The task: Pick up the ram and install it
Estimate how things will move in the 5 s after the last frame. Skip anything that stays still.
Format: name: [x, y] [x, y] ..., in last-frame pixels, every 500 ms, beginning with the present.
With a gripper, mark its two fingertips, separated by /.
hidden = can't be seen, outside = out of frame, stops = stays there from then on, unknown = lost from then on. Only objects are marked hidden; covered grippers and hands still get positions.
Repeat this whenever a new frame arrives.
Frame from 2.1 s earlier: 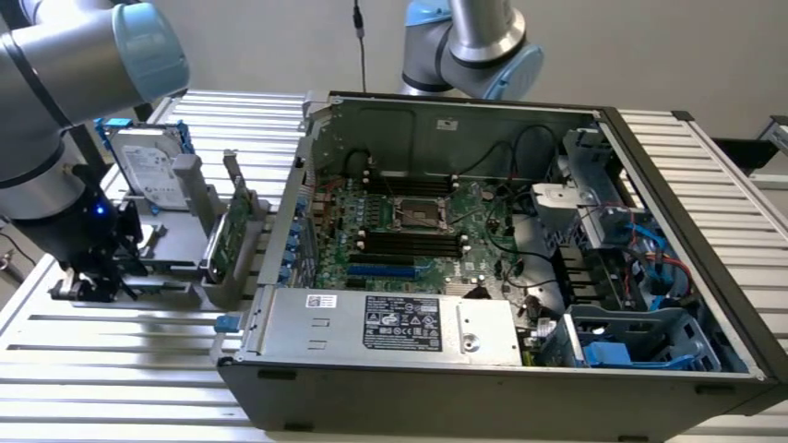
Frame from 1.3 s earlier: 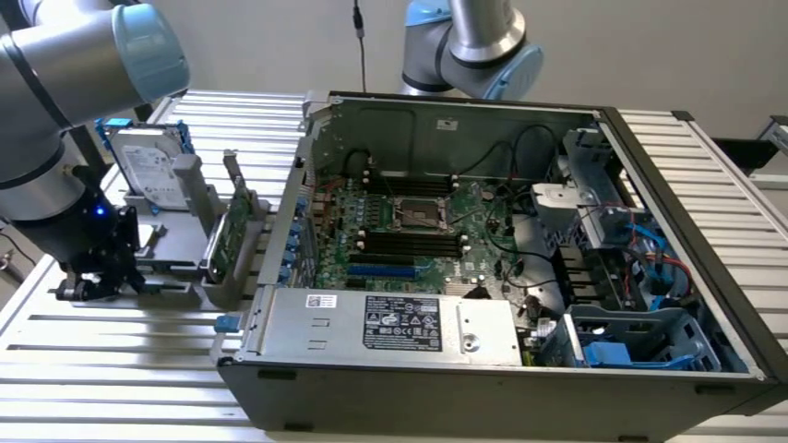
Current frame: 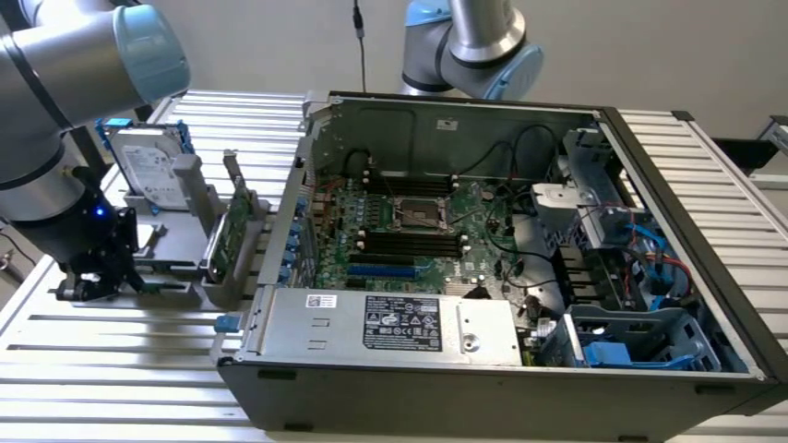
green RAM stick: [134, 285] [134, 285] [134, 285] [134, 285] [134, 285] [132, 284] [128, 280] [123, 274] [116, 266] [112, 256] [111, 245]
gripper: [134, 285]/[131, 292] [133, 288]/[132, 290] [132, 288]/[131, 290] [131, 288]/[130, 290] [131, 287]/[130, 290] [130, 286]/[129, 288] [128, 283]/[127, 285] [123, 277]/[121, 279] [116, 268]/[114, 270] [109, 257]/[108, 260] [109, 245]/[108, 248]

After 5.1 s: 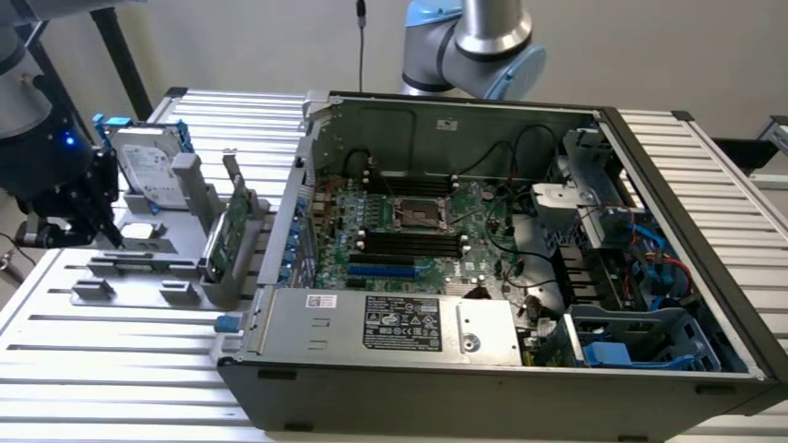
green RAM stick: [111, 242] [123, 231] [137, 219] [153, 207] [170, 194] [188, 181] [209, 172] [232, 166] [255, 164] [278, 163] [301, 165]
gripper: [111, 243]/[109, 246] [121, 231]/[119, 234] [135, 220]/[133, 222] [151, 207]/[149, 210] [167, 194]/[166, 196] [185, 180]/[184, 183] [206, 169]/[205, 171] [229, 164]/[229, 167] [253, 162]/[253, 165] [276, 162]/[276, 165] [299, 163]/[299, 166]

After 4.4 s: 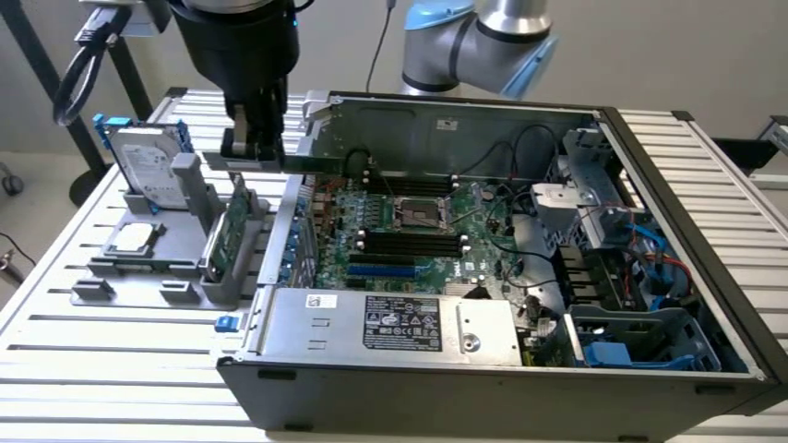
green RAM stick: [273, 162] [296, 165] [319, 167] [342, 169] [362, 169] [374, 163] [379, 154] [386, 151] [394, 153] [403, 155] [409, 160]
gripper: [272, 162]/[271, 165] [295, 163]/[294, 165] [318, 165]/[318, 168] [340, 168]/[340, 171] [363, 170]/[362, 173] [372, 162]/[372, 164] [376, 151]/[376, 154] [383, 147]/[383, 149] [393, 148]/[393, 150] [400, 154]/[400, 156] [407, 159]/[407, 161]

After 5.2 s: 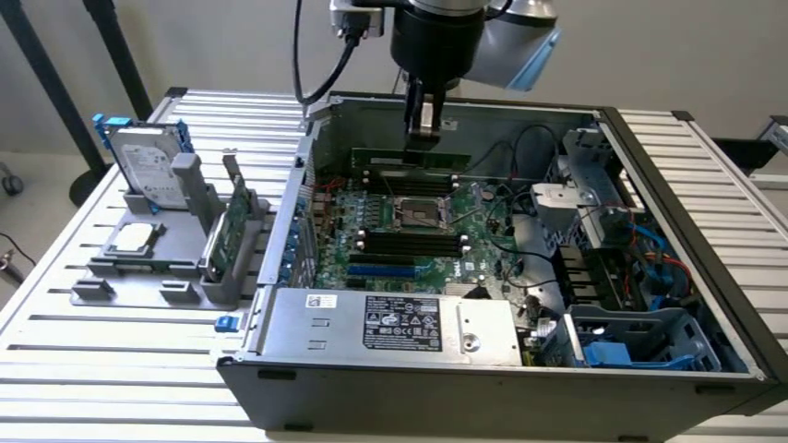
green RAM stick: [411, 160] [414, 158] [417, 159] [418, 162] [419, 165] [421, 168] [422, 169] [422, 170] [422, 170] [421, 174] [420, 180]
gripper: [409, 158]/[409, 160] [412, 156]/[412, 158] [414, 157]/[414, 159] [417, 160]/[417, 162] [417, 163]/[417, 165] [419, 167]/[419, 169] [421, 169]/[421, 171] [421, 169]/[421, 171] [421, 169]/[421, 171] [420, 172]/[420, 174] [419, 178]/[419, 180]

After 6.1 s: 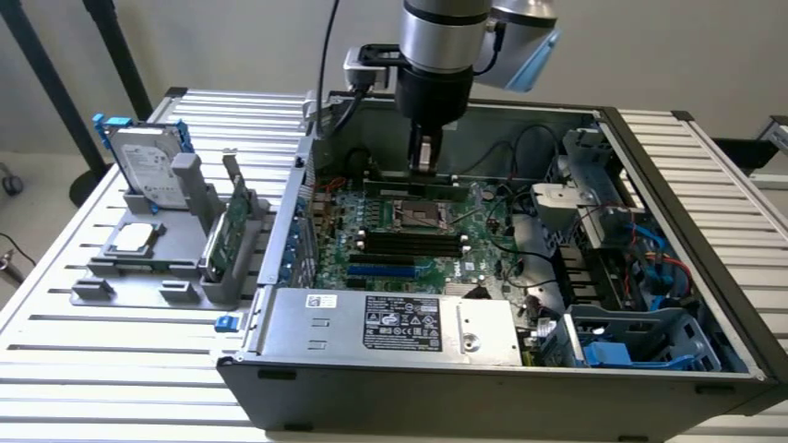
green RAM stick: [416, 192] [414, 197] [414, 202] [414, 207] [413, 213] [412, 219] [412, 225] [412, 229] stops
gripper: [414, 190]/[414, 192] [412, 196]/[412, 197] [411, 201]/[411, 203] [411, 206]/[411, 208] [410, 212]/[410, 214] [410, 217]/[410, 219] [410, 223]/[409, 225] [409, 228]/[409, 229] stops

